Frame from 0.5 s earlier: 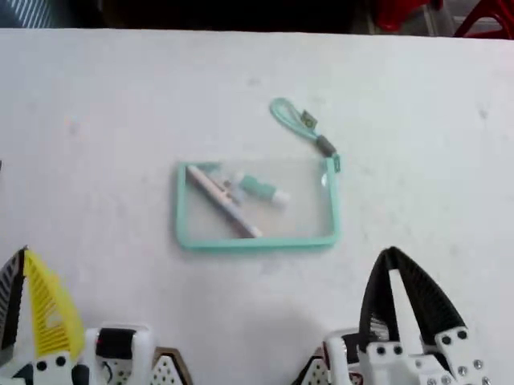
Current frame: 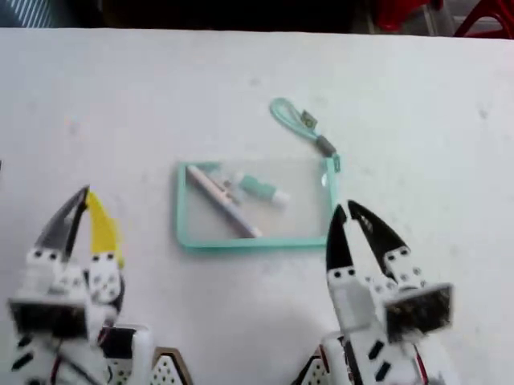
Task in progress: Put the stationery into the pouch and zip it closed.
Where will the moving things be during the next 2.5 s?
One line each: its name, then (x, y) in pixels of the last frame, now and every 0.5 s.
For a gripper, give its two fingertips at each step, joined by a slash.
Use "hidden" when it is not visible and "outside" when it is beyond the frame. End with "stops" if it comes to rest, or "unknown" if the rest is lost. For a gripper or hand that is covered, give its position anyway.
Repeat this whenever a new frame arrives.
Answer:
left gripper: (88, 186)/(88, 190) (135, 193)/(137, 195) (146, 229)/(150, 230) (148, 253)/(152, 254) stops
right gripper: (339, 204)/(349, 201) (305, 221)/(316, 217) (311, 244)/(323, 239) (296, 267)/(310, 260) stops

